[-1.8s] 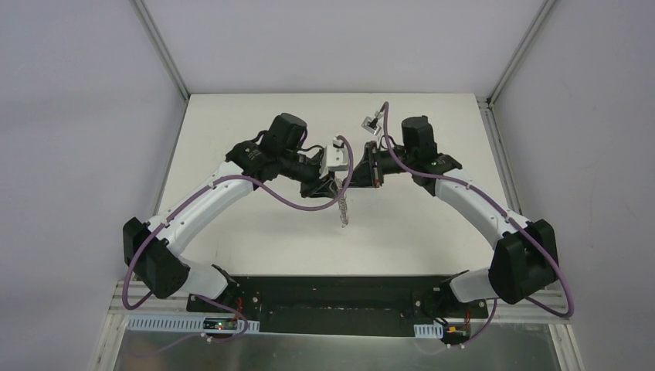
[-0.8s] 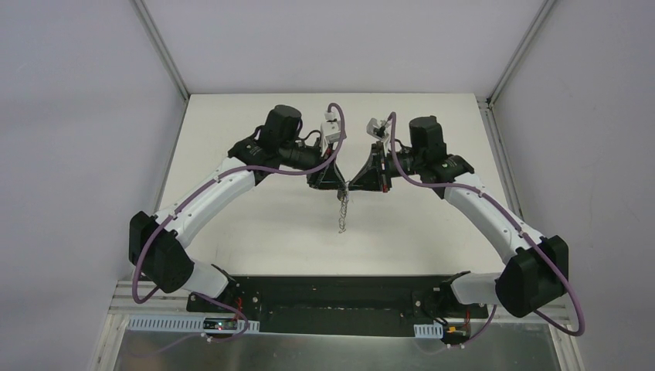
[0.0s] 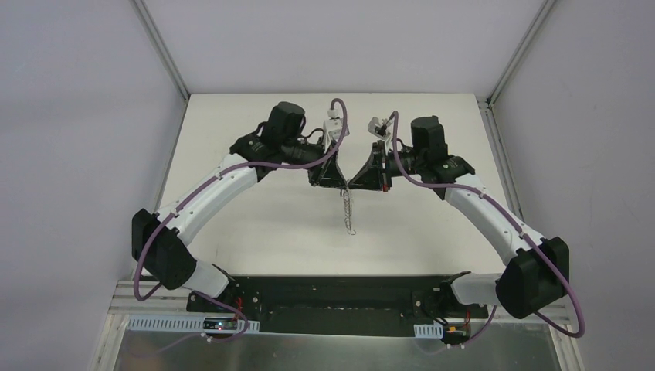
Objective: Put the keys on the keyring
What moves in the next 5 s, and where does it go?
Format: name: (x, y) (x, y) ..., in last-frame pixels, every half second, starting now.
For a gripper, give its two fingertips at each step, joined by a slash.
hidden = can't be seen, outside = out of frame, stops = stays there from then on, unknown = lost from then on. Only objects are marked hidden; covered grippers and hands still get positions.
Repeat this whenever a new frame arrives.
metal keyring plate with small rings: (348, 209) (340, 204) (342, 211) (343, 214) (342, 215) (344, 203) (346, 198) (346, 194) (345, 201) (344, 209) (345, 210)
key with black tag: (343, 193) (333, 191) (334, 201) (333, 203) (332, 203) (335, 190) (337, 186) (336, 184) (335, 192) (334, 200) (334, 197)
robot's right gripper: (349, 185)/(349, 185) (349, 185)/(350, 178) (346, 186)/(346, 180) (344, 191)/(343, 188) (342, 192)/(342, 192) (343, 176)/(343, 176) (345, 172)/(345, 172) (346, 170)/(346, 170) (349, 178)/(349, 174) (343, 187)/(342, 183) (341, 187)/(341, 187)

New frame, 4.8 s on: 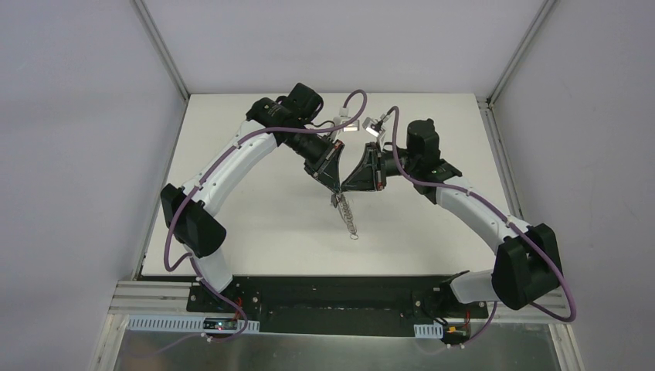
metal keyring plate with small rings: (345, 212) (345, 206) (351, 197) (350, 197) (340, 203) (346, 209) (345, 204) (341, 201) (337, 200) stops
robot's left gripper: (341, 189)/(341, 190) (341, 181)/(343, 184) (344, 175)/(346, 177) (343, 176)/(343, 176) (338, 187)/(338, 187) (340, 189)/(340, 190) (340, 190)/(340, 190) (342, 177)/(344, 178) (344, 175)/(345, 175) (339, 185)/(339, 186) (339, 190)/(340, 190)
robot's right gripper: (341, 188)/(341, 187) (342, 177)/(342, 177) (343, 169)/(343, 169) (344, 170)/(344, 170) (347, 179)/(347, 174) (343, 186)/(343, 183) (342, 184)/(342, 184) (344, 170)/(344, 170) (346, 168)/(346, 167) (348, 173)/(348, 170) (343, 182)/(343, 178)

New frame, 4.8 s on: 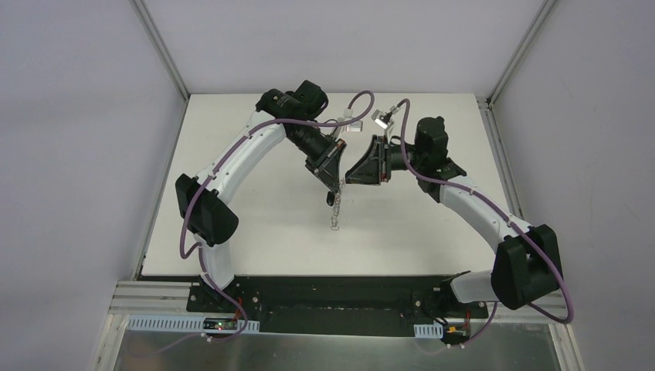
metal keyring plate with small rings: (336, 204) (339, 206) (339, 202) (344, 197) (345, 200) (338, 208) (338, 211) (338, 212) (340, 204) (343, 198) (347, 192)
key with black tag: (331, 197) (330, 198) (331, 192) (334, 188) (334, 194) (330, 204) (329, 203) (329, 201) (333, 194) (337, 188) (342, 186)
robot's left gripper: (339, 189)/(340, 190) (339, 190)/(340, 190) (339, 184)/(341, 186) (342, 177)/(343, 178) (339, 184)/(340, 184) (339, 194)/(339, 195) (338, 194)/(339, 194) (337, 194)/(338, 194) (338, 191)/(339, 192) (343, 175)/(344, 176) (346, 175)/(346, 175)
robot's right gripper: (345, 180)/(345, 176) (341, 186)/(341, 184) (340, 179)/(340, 179) (343, 170)/(343, 170) (344, 173)/(345, 171) (341, 183)/(341, 180) (340, 187)/(340, 185) (339, 187)/(339, 186) (340, 184)/(340, 184) (345, 169)/(345, 169) (348, 165)/(348, 165)

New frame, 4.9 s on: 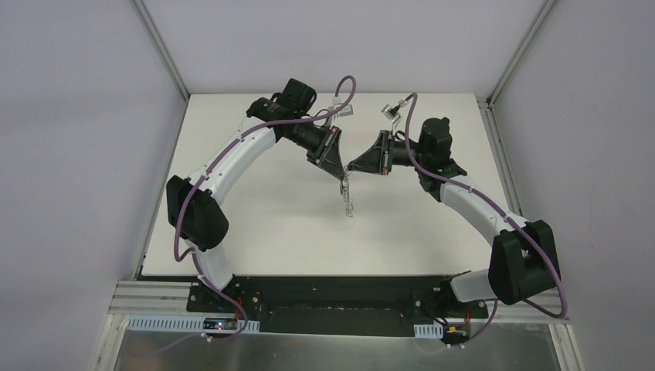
metal keyring plate with small rings: (347, 192) (348, 193) (345, 208) (344, 201) (343, 194) (349, 192) (343, 194) (344, 205) (345, 199) (350, 198) (349, 192)
robot's left gripper: (345, 175)/(346, 175) (344, 175)/(344, 176) (340, 187)/(341, 188) (340, 189)/(340, 190) (342, 176)/(344, 177) (347, 173)/(347, 173) (342, 182)/(343, 183) (342, 187)/(342, 187) (341, 185)/(343, 186) (345, 176)/(347, 177) (346, 174)/(349, 174)
robot's right gripper: (348, 165)/(348, 165) (349, 170)/(349, 169) (346, 182)/(346, 179) (343, 184)/(343, 184) (344, 172)/(344, 172) (346, 167)/(346, 166) (347, 171)/(348, 169) (342, 182)/(342, 180) (342, 179)/(342, 179) (345, 169)/(345, 169) (347, 166)/(347, 166)

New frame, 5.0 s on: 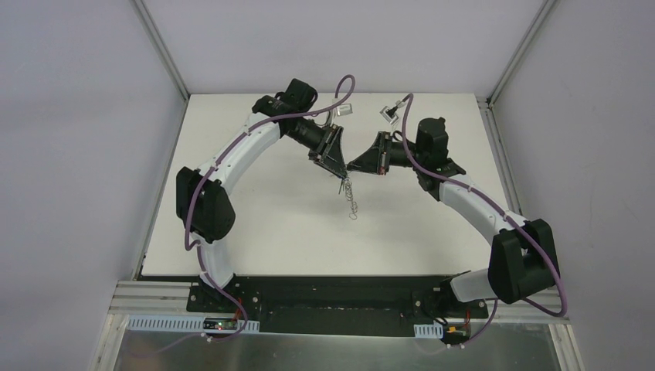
robot's left gripper: (345, 173)/(348, 174) (344, 169)/(347, 169) (342, 173)/(344, 174) (339, 180)/(341, 188) (341, 178)/(343, 191) (346, 181)/(347, 190) (342, 185)/(343, 192) (340, 181)/(340, 187) (340, 174)/(340, 181) (338, 178)/(339, 184) (340, 172)/(342, 178)
robot's right gripper: (347, 166)/(347, 166) (349, 165)/(349, 165) (349, 167)/(349, 167) (349, 166)/(349, 166) (349, 169)/(349, 168) (349, 169)/(349, 169) (349, 170)/(350, 170) (350, 171)/(350, 171) (349, 172)/(349, 172) (350, 175)/(350, 175) (363, 169)/(365, 167)

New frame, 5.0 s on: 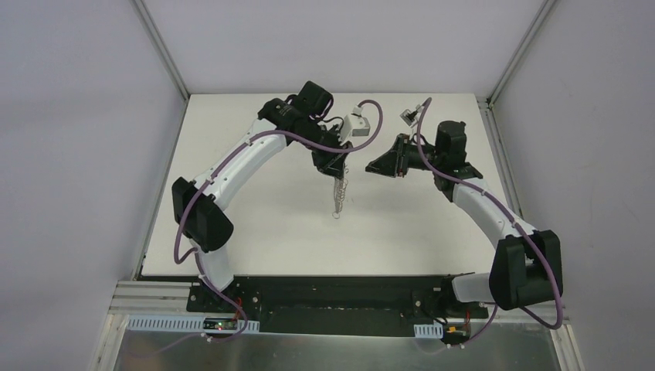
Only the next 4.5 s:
metal keyring plate with small rings: (340, 191) (347, 181) (330, 191) (319, 201) stops
key with blue head: hidden hidden (329, 198) (322, 209) stops
robot's left gripper: (342, 171)/(343, 176) (342, 176)/(345, 181) (311, 204)/(313, 209) (292, 220)/(296, 226) (279, 214)/(286, 226) (255, 173)/(272, 188) (226, 160)/(258, 173) (214, 170)/(249, 178) (216, 175)/(250, 183) (219, 176)/(253, 185)
robot's right gripper: (366, 167)/(368, 166) (388, 164)/(392, 163) (396, 166)/(400, 165) (398, 166)/(402, 164) (398, 167)/(403, 165) (398, 169)/(413, 164) (406, 163)/(426, 157) (406, 165)/(426, 160) (410, 165)/(432, 157) (414, 166)/(436, 160)

